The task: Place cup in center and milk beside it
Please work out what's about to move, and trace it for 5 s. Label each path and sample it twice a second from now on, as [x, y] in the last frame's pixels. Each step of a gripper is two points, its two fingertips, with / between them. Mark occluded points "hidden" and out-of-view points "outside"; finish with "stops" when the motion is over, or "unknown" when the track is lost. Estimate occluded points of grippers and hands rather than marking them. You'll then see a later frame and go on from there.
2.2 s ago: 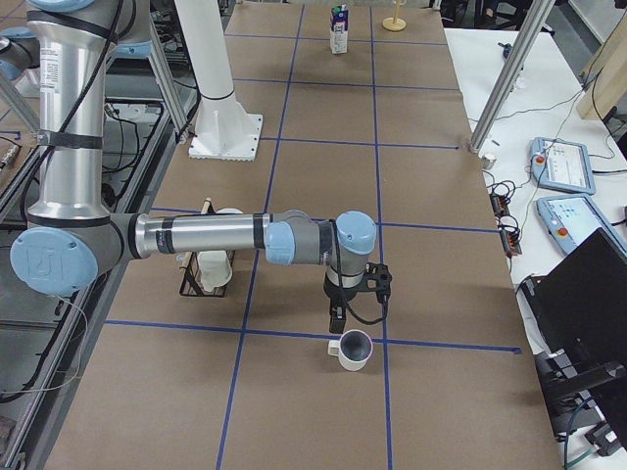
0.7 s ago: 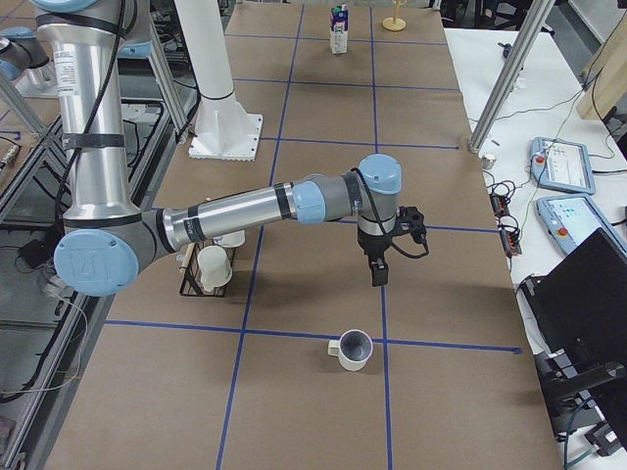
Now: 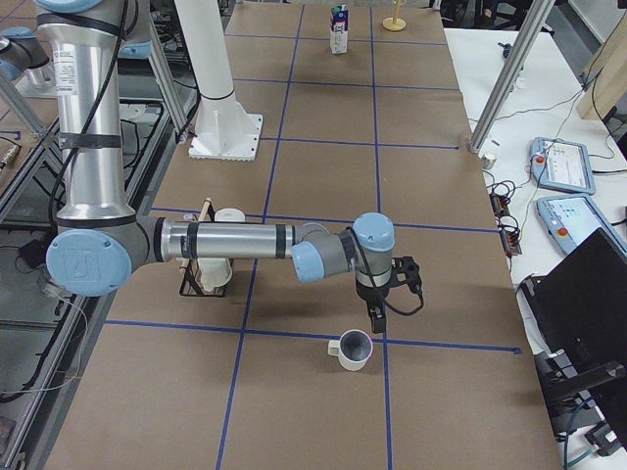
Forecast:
white mug with dark interior: [354, 350] [354, 350] [353, 350] [355, 346] [369, 319] [387, 249] [389, 196] [368, 170] [347, 145] [333, 128] [333, 129]
robot's right gripper: [368, 299]/[376, 329] [357, 315]/[362, 346] [351, 321]/[354, 343] [352, 332]/[352, 334] [369, 302]/[370, 303] [393, 235]/[394, 236] [388, 170]/[388, 171] [363, 132]/[363, 132] [339, 120]/[339, 121] [333, 117]/[334, 117] [333, 118]/[333, 119]

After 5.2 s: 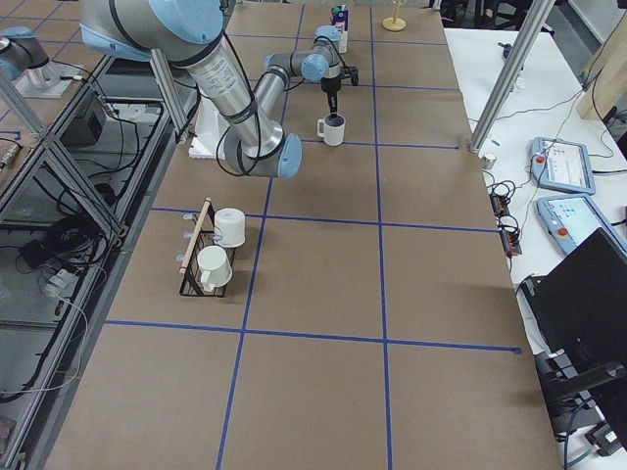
blue and white milk carton: [339, 30] [339, 30] [339, 30] [339, 30] [339, 30] [339, 30] [339, 31] [340, 31] [340, 31] [344, 33] [351, 35]
robot's left gripper: outside outside outside outside outside/[346, 2] [343, 10]/[342, 16] [345, 18]/[344, 25] [346, 22]/[345, 30] [346, 24]/[344, 32] [346, 27]/[344, 32] [352, 24]/[350, 29]
robot's right gripper: [334, 117]/[334, 119] [343, 101]/[344, 112] [378, 104]/[383, 122] [410, 165]/[423, 186] [394, 259]/[407, 287] [356, 316]/[368, 349] [354, 319]/[365, 352] stops

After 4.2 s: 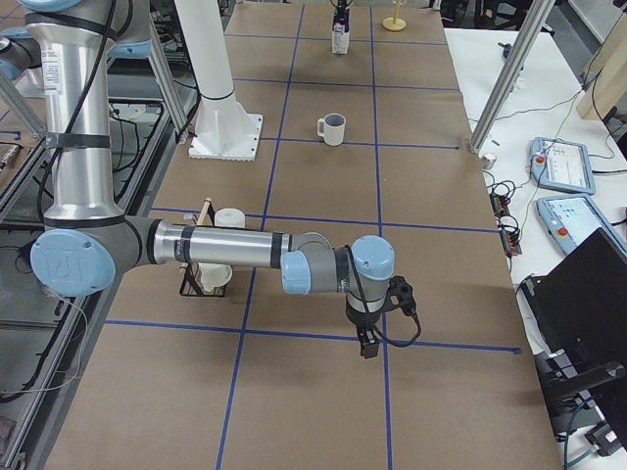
blue and white milk carton: [340, 31] [347, 33] [354, 36] [358, 43] [351, 71] [339, 90] [328, 107] stops
robot's left gripper: [346, 26]/[344, 32] [347, 26]/[345, 32] [357, 23]/[356, 28] [365, 35]/[364, 40] [354, 63]/[354, 69] [336, 84]/[335, 91] [333, 92]/[332, 99] [333, 92]/[332, 100] [334, 83]/[333, 94] [346, 68]/[343, 79] [367, 42]/[360, 52]
robot's right gripper: [354, 320]/[365, 353] [353, 321]/[364, 353] [352, 323]/[362, 356] [350, 325]/[361, 359] [349, 327]/[359, 361] [348, 330]/[357, 364] [347, 332]/[356, 365] [346, 333]/[355, 366] stops

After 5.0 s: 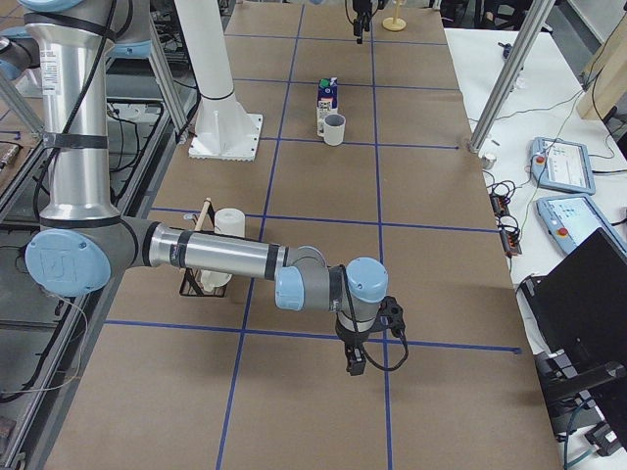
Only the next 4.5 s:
robot's left gripper: [368, 39]/[361, 50] [381, 2]/[373, 11] outside outside stops
robot's right gripper: [342, 335]/[351, 369] [341, 336]/[349, 370] [339, 337]/[347, 371] [337, 338]/[345, 372] [337, 338]/[345, 372] [337, 338]/[345, 372] [332, 342]/[341, 376] stops

